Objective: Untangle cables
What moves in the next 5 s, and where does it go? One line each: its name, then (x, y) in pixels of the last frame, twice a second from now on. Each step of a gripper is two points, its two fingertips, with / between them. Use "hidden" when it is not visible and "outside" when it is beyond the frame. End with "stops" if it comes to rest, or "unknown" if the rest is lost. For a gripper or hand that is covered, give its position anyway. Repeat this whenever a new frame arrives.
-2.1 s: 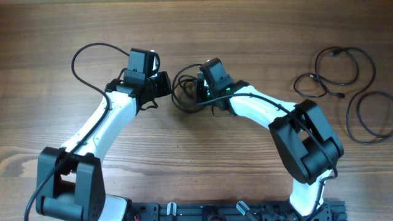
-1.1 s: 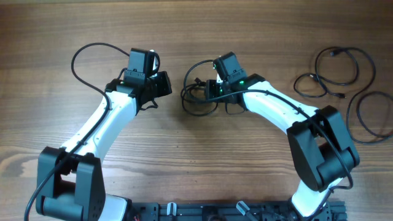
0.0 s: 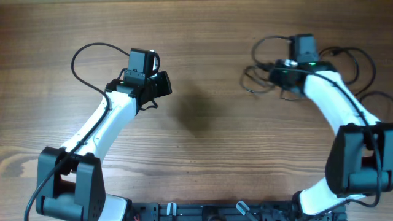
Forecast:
small coiled black cable: (259, 79) (297, 91) (319, 98) (322, 98) stops
long looped black cable: (349, 90) (353, 91) (359, 91) stops
robot's left gripper: (161, 85)/(169, 83) (161, 85)/(169, 83) (153, 87)/(177, 81) (152, 87)/(178, 81) (152, 87)/(178, 81) (152, 87)/(178, 81) (153, 87)/(180, 81) (147, 72)/(175, 66) (143, 73)/(172, 68) (146, 113)/(170, 108) (141, 125)/(163, 122)
robot's right gripper: (277, 78)/(278, 78) (334, 99)/(340, 104) (317, 87)/(339, 107) (321, 73)/(341, 93) stops

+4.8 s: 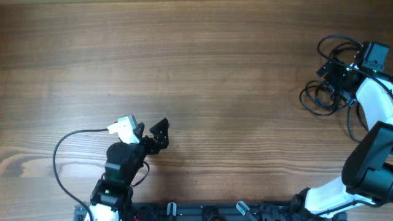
robot's left gripper: (144, 124)/(166, 121) (126, 119)/(150, 118) (116, 119)/(141, 116) stops
robot's right gripper: (322, 71)/(342, 91) (322, 71)/(342, 91) (322, 71)/(342, 91) (322, 71)/(342, 91) (325, 66)/(345, 86) (301, 82)/(324, 98) (305, 92)/(336, 97) (299, 106)/(329, 105) (281, 113)/(314, 111) stops

